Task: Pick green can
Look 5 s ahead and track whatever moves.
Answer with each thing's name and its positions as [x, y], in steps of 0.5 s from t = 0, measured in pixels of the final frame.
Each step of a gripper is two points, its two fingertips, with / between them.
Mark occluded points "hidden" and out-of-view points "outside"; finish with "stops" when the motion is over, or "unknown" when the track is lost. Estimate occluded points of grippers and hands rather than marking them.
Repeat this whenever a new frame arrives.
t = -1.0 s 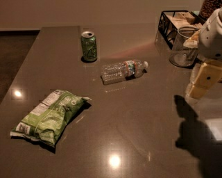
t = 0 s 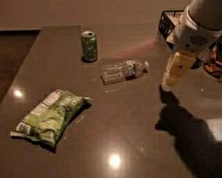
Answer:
green soda can: [89, 47] [89, 47] [89, 47] [89, 47] [89, 47] [89, 47] [89, 47] [89, 46] [90, 45] [88, 42] [84, 36]
robot gripper: [166, 89]/[167, 40] [145, 79]/[153, 37] [124, 70]/[139, 32] [107, 60]/[126, 28] [94, 54]/[113, 26] [86, 53]/[106, 27] [80, 52]/[100, 27] [79, 50]/[95, 29] [84, 48]/[89, 38] [82, 44]/[87, 34] [78, 38]/[84, 28]

